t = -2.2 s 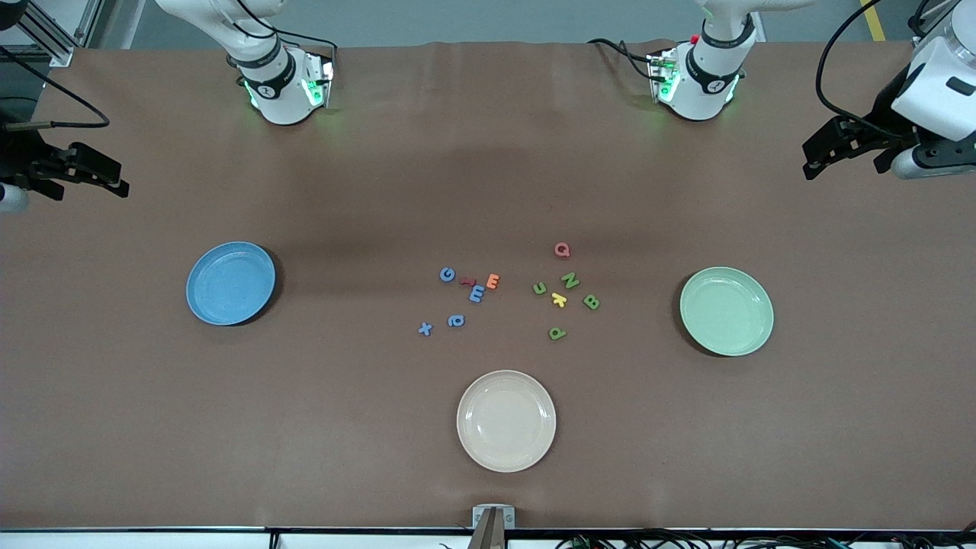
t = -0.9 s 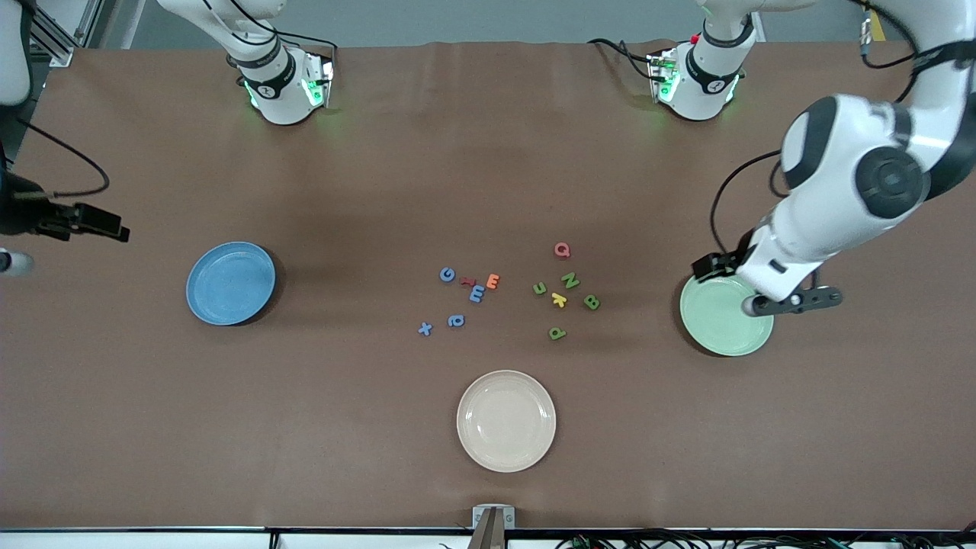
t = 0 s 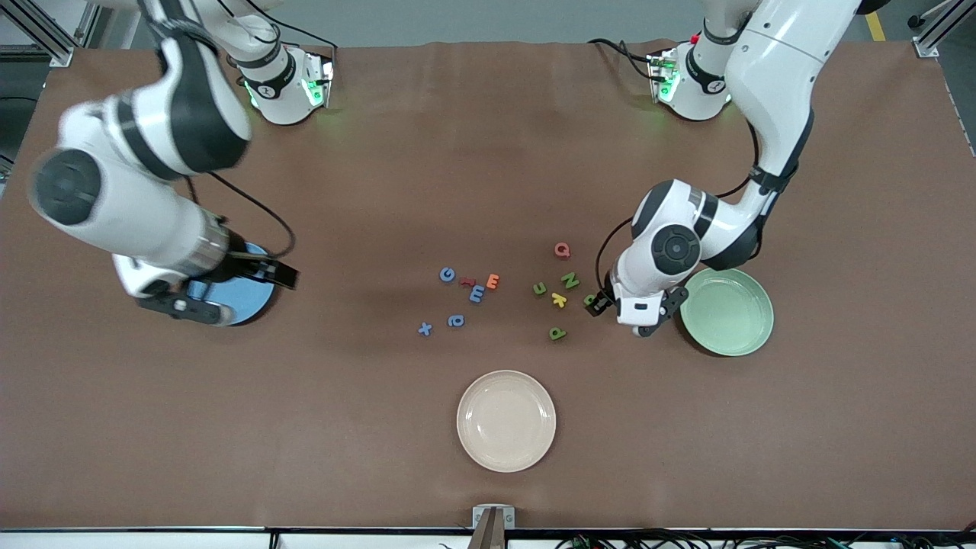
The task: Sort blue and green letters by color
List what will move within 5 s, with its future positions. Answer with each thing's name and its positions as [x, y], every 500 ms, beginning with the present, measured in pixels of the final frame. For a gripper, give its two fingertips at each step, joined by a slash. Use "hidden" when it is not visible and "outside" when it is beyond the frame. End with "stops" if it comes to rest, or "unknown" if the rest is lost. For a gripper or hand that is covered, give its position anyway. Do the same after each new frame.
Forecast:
robot's left gripper: [594, 306]/[615, 286] [586, 307]/[603, 288] [585, 310]/[600, 293] [588, 308]/[595, 300] [637, 313]/[645, 304] [706, 316]/[715, 309] [742, 312]/[752, 307] [750, 313]/[760, 309] [747, 314]/[758, 309] [743, 323]/[767, 312] [741, 329]/[782, 312]
robot's right gripper: [245, 272]/[293, 283] [364, 302]/[394, 310] [396, 307]/[419, 315] [406, 308]/[429, 316] [413, 311]/[435, 319] [415, 317]/[437, 324] [416, 325]/[428, 329] [399, 329]/[409, 332] [306, 320]/[317, 321] [230, 294]/[242, 294] [213, 283]/[223, 282]

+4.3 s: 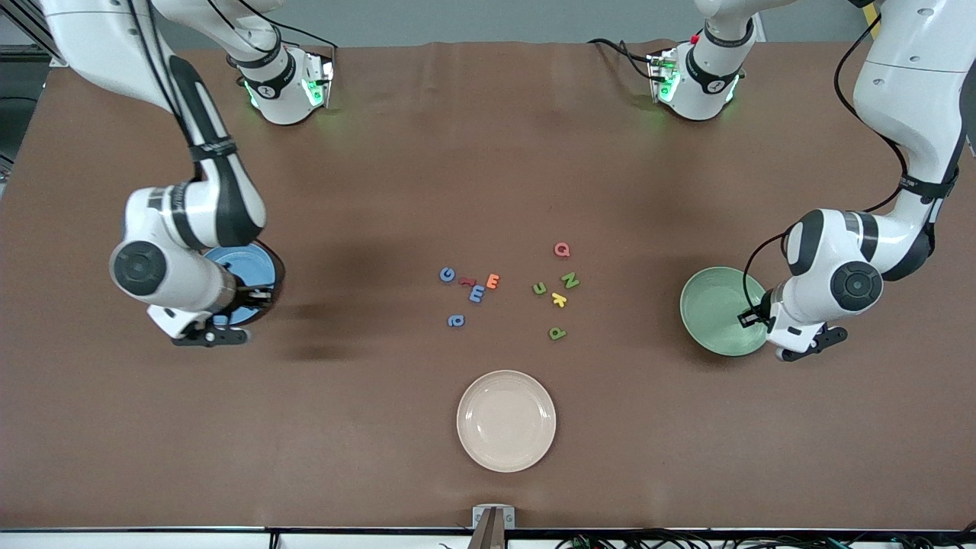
robot's left gripper: [746, 317]/[760, 311] [747, 334]/[786, 318] [690, 316]/[733, 301] [591, 286]/[633, 273] [557, 286]/[590, 266] [565, 285]/[590, 270] [563, 281]/[586, 267] [559, 281]/[581, 269] [562, 279]/[574, 272] [578, 281]/[590, 274] [591, 286]/[604, 278]
robot's right gripper: [250, 302]/[261, 302] [220, 287]/[230, 286] [207, 280]/[229, 278] [230, 280]/[269, 278] [321, 263]/[360, 267] [395, 238]/[433, 244] [429, 239]/[466, 246] [425, 246]/[462, 252] [426, 258]/[463, 265] [420, 272]/[456, 278] [419, 275]/[453, 281]

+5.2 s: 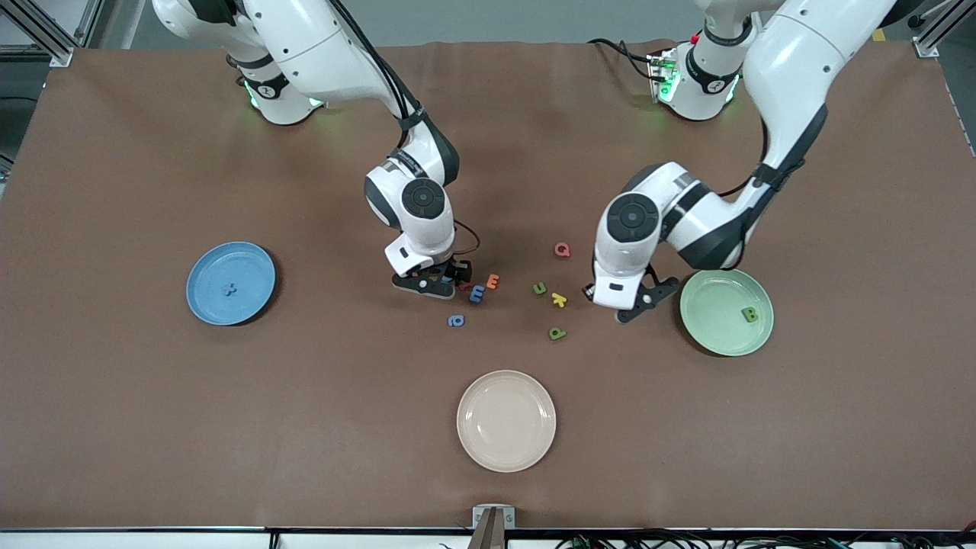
green letter N: hidden hidden hidden [746, 339] [758, 340] [770, 340] [774, 338] [764, 332] [748, 324] hidden hidden
robot's left gripper: [605, 294]/[618, 285] [653, 312]/[666, 304] [702, 327]/[717, 320] [728, 330]/[743, 324] [746, 336]/[761, 331] [765, 334]/[780, 330] [763, 332]/[778, 329] [754, 327]/[770, 324] [739, 317]/[754, 315] [732, 313]/[749, 311] [697, 324]/[738, 316]
robot's right gripper: [421, 274]/[455, 280] [423, 272]/[455, 279] [433, 274]/[448, 277] [431, 273]/[445, 276] [369, 283]/[385, 284] [270, 283]/[285, 281] [229, 274]/[247, 270] [229, 275]/[269, 267] [300, 272]/[342, 271] [396, 268]/[436, 276] [448, 279]/[484, 287]

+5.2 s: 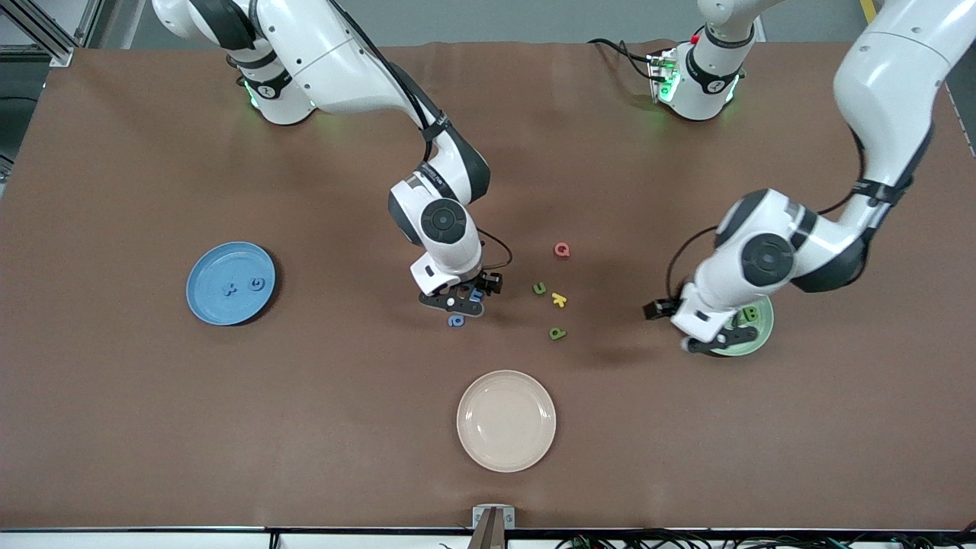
blue letter m: [476, 293] [476, 293] hidden hidden hidden hidden hidden hidden hidden hidden [264, 273]
robot's left gripper: [651, 315]/[692, 306] [577, 301]/[618, 294] [559, 325]/[591, 312] [550, 344]/[575, 332] [546, 345]/[571, 333] [548, 343]/[566, 334] [549, 341]/[563, 335] [561, 344]/[574, 338] [594, 347]/[609, 340] [650, 337]/[665, 331] [695, 322]/[711, 317]
robot's right gripper: [455, 283]/[487, 290] [466, 292]/[496, 298] [469, 296]/[497, 302] [468, 296]/[494, 301] [468, 291]/[492, 295] [476, 291]/[487, 293] [443, 294]/[454, 297] [344, 297]/[357, 298] [253, 286]/[266, 284] [227, 269]/[242, 266] [216, 273]/[258, 264]

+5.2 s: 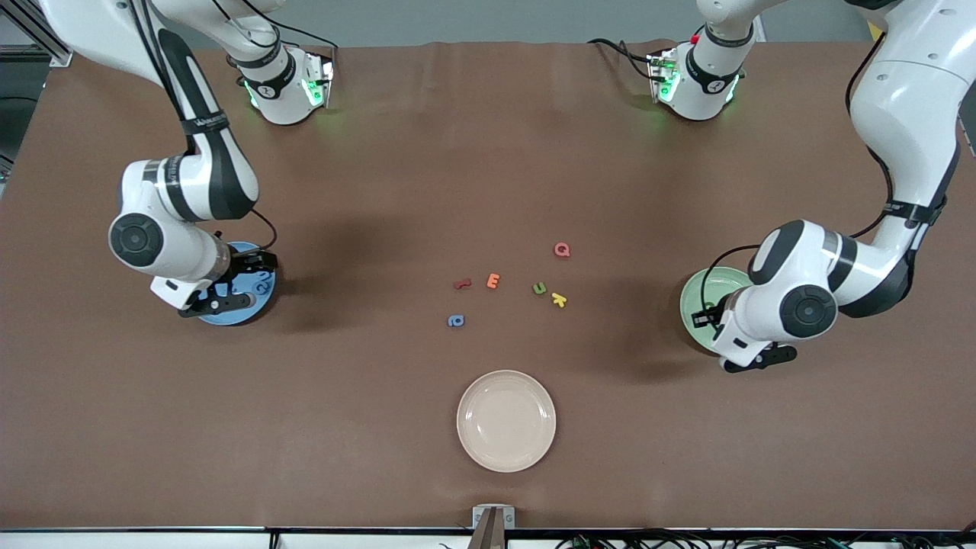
robot's left gripper: [706, 315]/[721, 311] [737, 311]/[753, 309] [744, 309]/[759, 307] [745, 311]/[761, 309] [731, 314]/[770, 309] [696, 315]/[737, 307] [672, 306]/[712, 294] [659, 308]/[698, 295] [624, 299]/[662, 283] [590, 280]/[620, 266] [560, 279]/[585, 265]
robot's right gripper: [228, 275]/[270, 267] [320, 271]/[362, 273] [393, 290]/[435, 292] [419, 315]/[459, 313] [436, 318]/[474, 314] [443, 317]/[472, 314] [445, 319]/[469, 318] [449, 321]/[464, 320] [376, 316]/[392, 314] [256, 295]/[274, 291] [196, 269]/[212, 265]

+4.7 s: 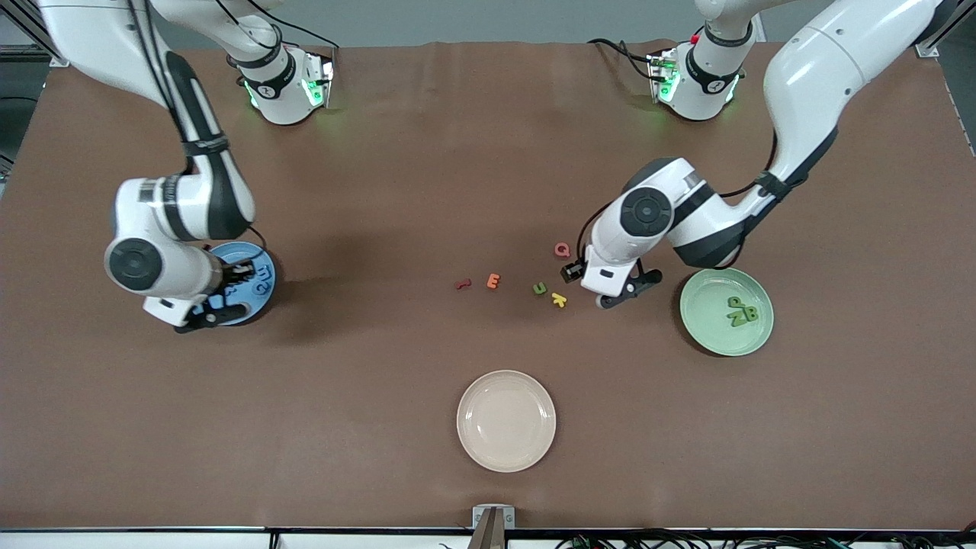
robot's left gripper: [573, 276]/[600, 262] [551, 282]/[575, 268] [534, 285]/[556, 273] [529, 291]/[550, 280] [534, 295]/[551, 285] [538, 295]/[547, 290] [563, 314]/[572, 308] [610, 334]/[620, 327] [652, 343]/[663, 337] [704, 337]/[715, 332] [730, 321]/[741, 317]
robot's right gripper: [226, 281]/[243, 277] [200, 265]/[217, 260] [193, 272]/[234, 262] [166, 276]/[215, 271] [82, 271]/[142, 269] [72, 271]/[132, 269] [69, 273]/[128, 272] [67, 257]/[125, 256] [49, 231]/[109, 229] [46, 206]/[107, 204] [44, 184]/[107, 181]

